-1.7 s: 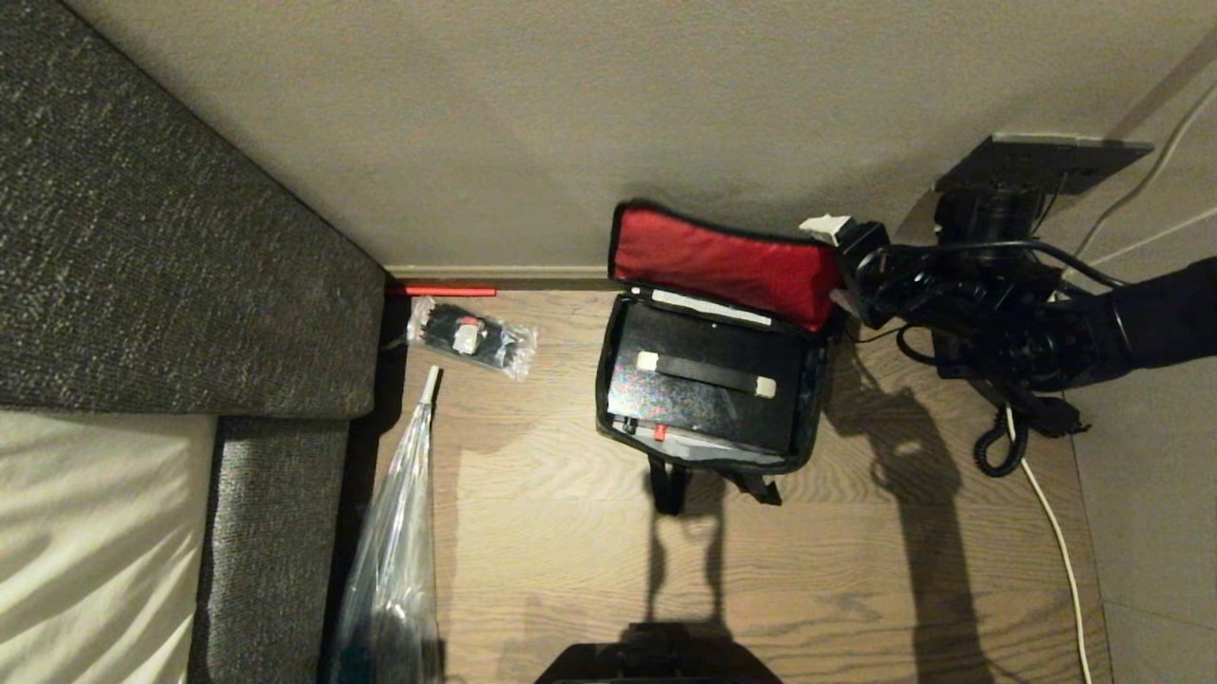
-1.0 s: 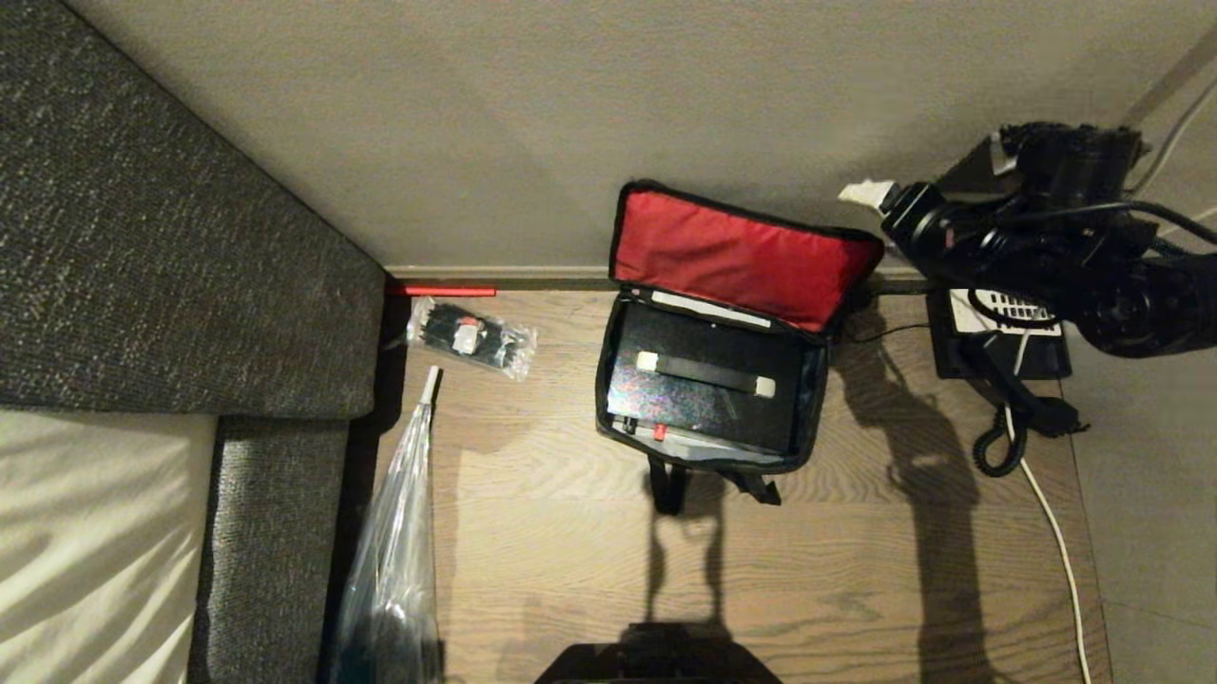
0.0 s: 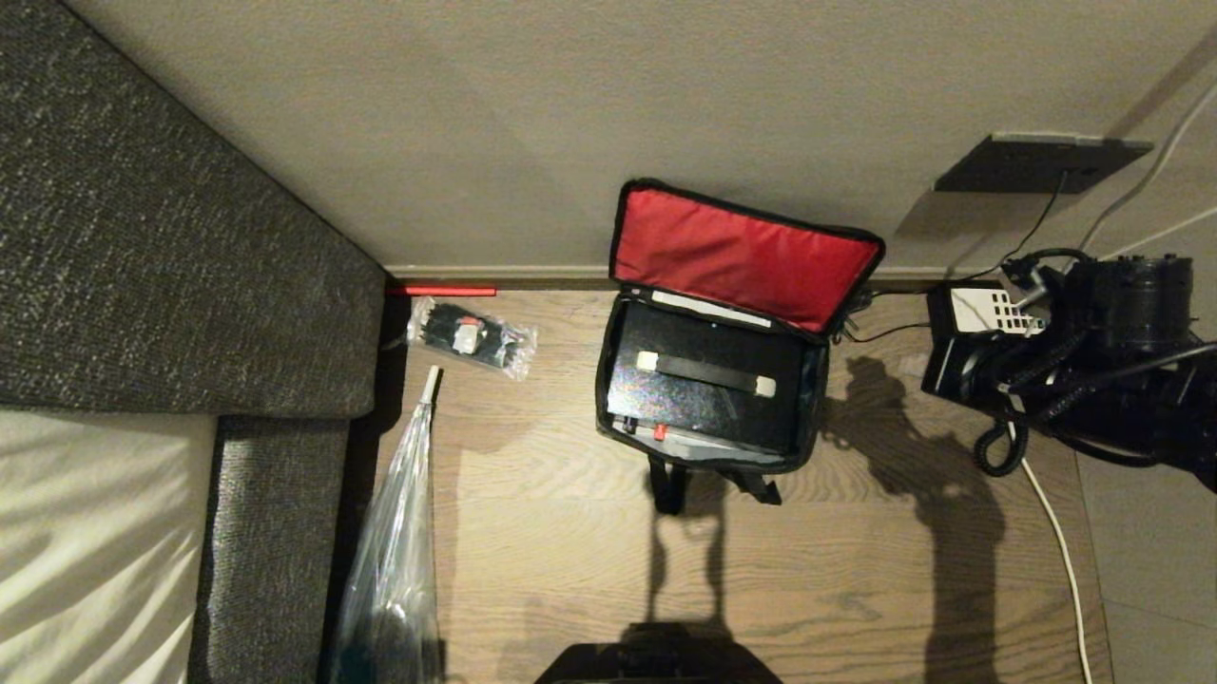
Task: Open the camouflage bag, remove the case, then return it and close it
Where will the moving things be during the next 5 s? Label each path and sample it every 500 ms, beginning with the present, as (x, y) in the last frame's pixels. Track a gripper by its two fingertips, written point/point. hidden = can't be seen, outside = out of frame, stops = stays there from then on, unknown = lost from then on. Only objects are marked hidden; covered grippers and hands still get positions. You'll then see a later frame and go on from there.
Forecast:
robot's right gripper: (897, 372)/(899, 372) (981, 450)/(983, 450) (1127, 563)/(1129, 562) outside outside outside outside outside outside outside outside

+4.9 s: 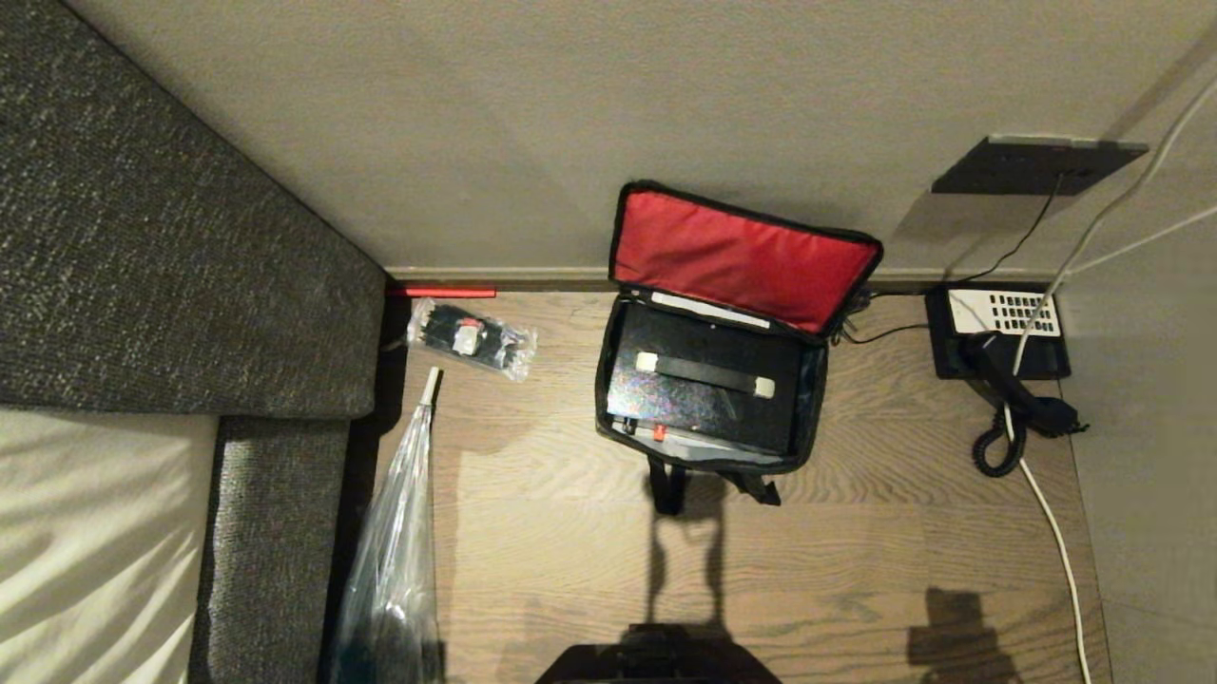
robot's right gripper: outside outside outside (966, 444)/(968, 444) (814, 386)/(815, 386) (790, 406)/(814, 404) (797, 435)/(848, 429) (791, 437)/(852, 431) (816, 438)/(842, 435) (847, 420)/(849, 419) (855, 400)/(857, 400)

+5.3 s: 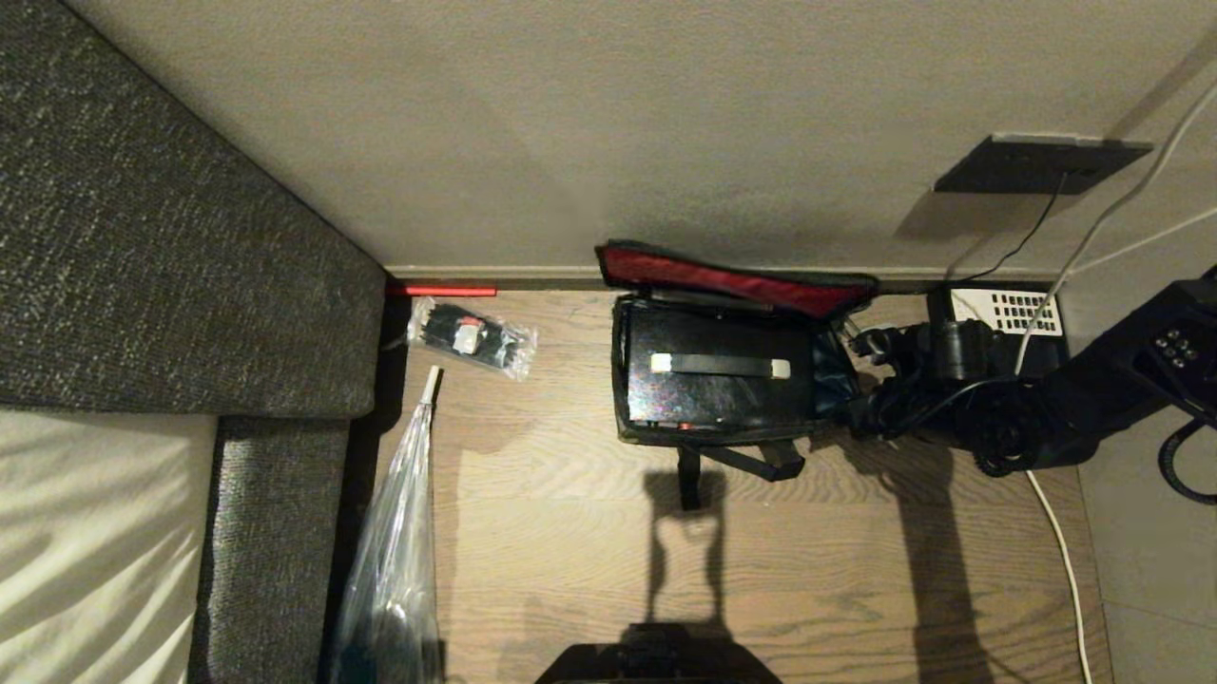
robot's right gripper: (854, 409)/(856, 408) (834, 421)/(836, 420) (826, 426)/(848, 417) (838, 444)/(883, 416) (796, 440)/(854, 411) (758, 500)/(811, 449) (722, 512)/(768, 451) (695, 519)/(738, 458) (677, 505)/(720, 447) stops

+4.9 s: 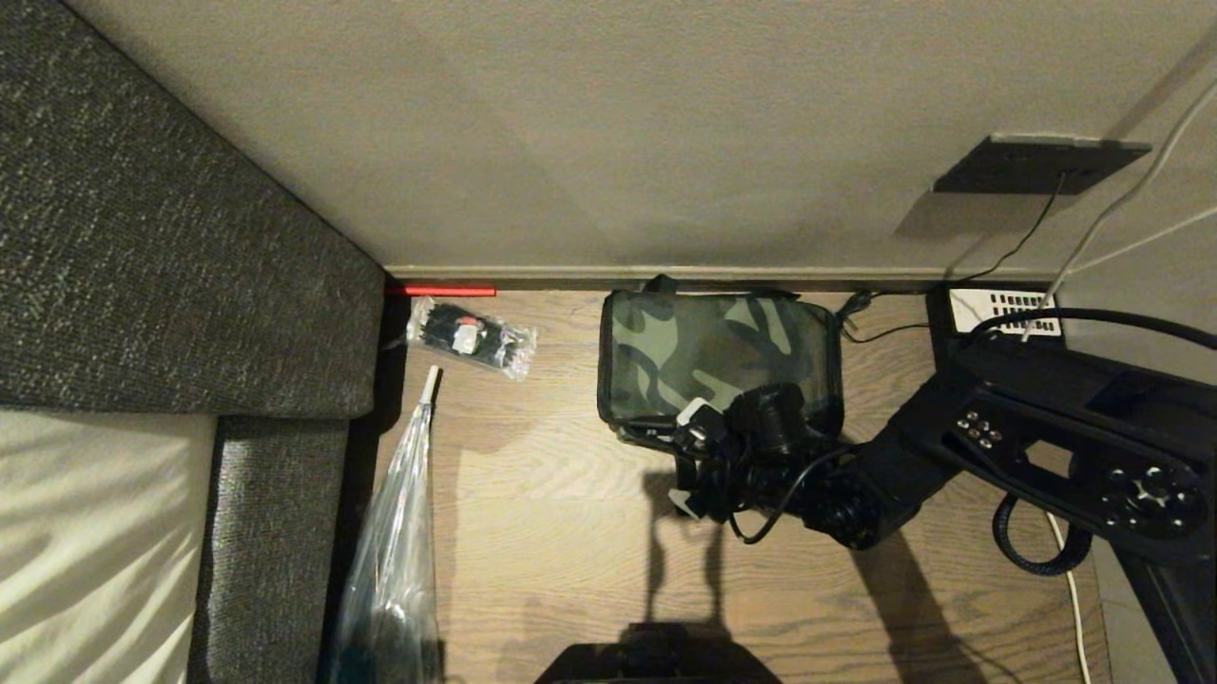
robot's right gripper: (673, 505)/(717, 450) (681, 504)/(721, 445) (687, 503)/(727, 444) (692, 500)/(726, 451) (711, 472)/(712, 470) (725, 483)/(726, 481) (732, 493)/(734, 491) (722, 504)/(723, 502) (727, 519)/(728, 517) (730, 519)/(731, 518) (729, 500)/(730, 498)

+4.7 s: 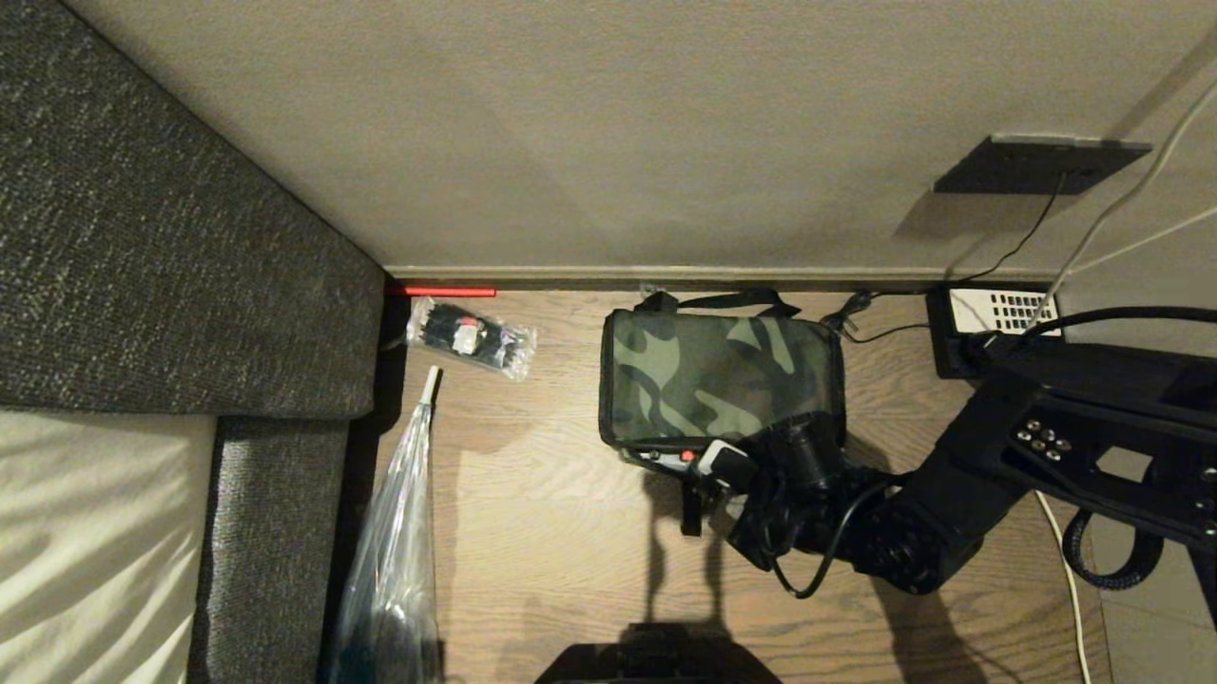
robot's right gripper: (732, 520)/(733, 518) (733, 505)/(734, 503) (739, 490)/(740, 489) (801, 431)/(816, 424) (795, 410)/(842, 412) (799, 414)/(857, 419) (789, 417)/(849, 426) (774, 407)/(833, 416) (770, 408)/(830, 417) stops

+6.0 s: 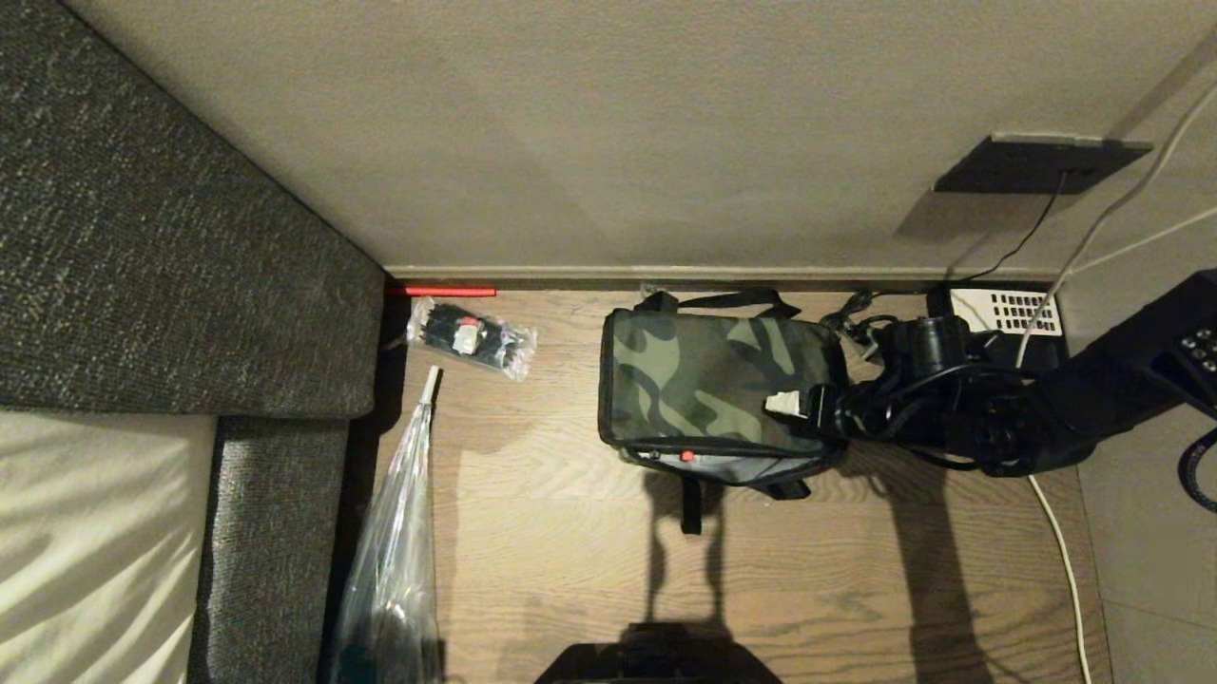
camouflage bag with red lining: (723, 397) (723, 394) (723, 391) (725, 386) (728, 357) (731, 350) (734, 342) (734, 342) (734, 342) (732, 324) (729, 295)
robot's right gripper: (766, 414)/(826, 427) (746, 391)/(802, 416) (747, 345)/(798, 384) (762, 277)/(809, 321) (784, 234)/(834, 273) (797, 213)/(856, 235) (797, 358)/(868, 353) (893, 421)/(930, 415) (995, 484)/(997, 484) (1006, 474)/(1009, 474) (1013, 479)/(1016, 479)

